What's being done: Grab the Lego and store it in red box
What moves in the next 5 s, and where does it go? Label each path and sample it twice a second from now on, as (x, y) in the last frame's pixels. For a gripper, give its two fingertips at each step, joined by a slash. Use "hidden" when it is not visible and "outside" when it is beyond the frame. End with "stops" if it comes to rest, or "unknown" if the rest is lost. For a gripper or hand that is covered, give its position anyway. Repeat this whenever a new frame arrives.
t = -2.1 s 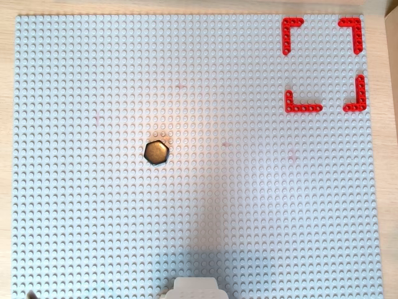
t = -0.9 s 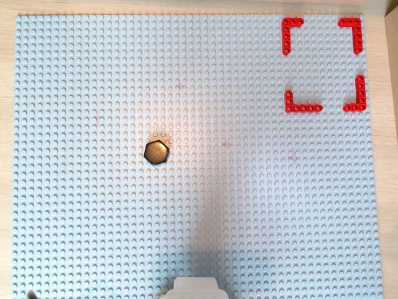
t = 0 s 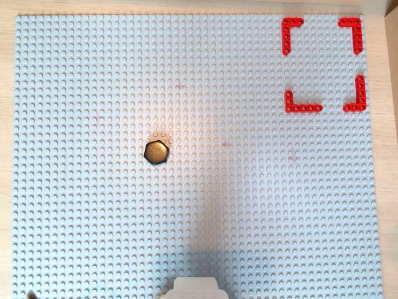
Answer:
white robot gripper: outside outside outside outside (128, 192)/(146, 186) (129, 178)/(153, 170) (129, 164)/(160, 154) (132, 158)/(165, 148) (136, 159)/(169, 149) (140, 158)/(171, 149) (144, 157)/(167, 149)

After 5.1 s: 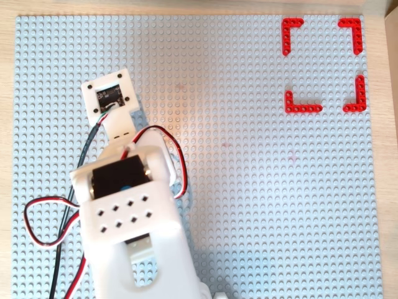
white robot gripper: (144, 156)/(167, 149) (136, 157)/(160, 149) (193, 143)/(218, 141) (267, 126)/(291, 131) (340, 108)/(364, 120) (333, 96)/(356, 108) (325, 84)/(347, 95) (320, 77)/(343, 87) (317, 75)/(346, 88) outside outside

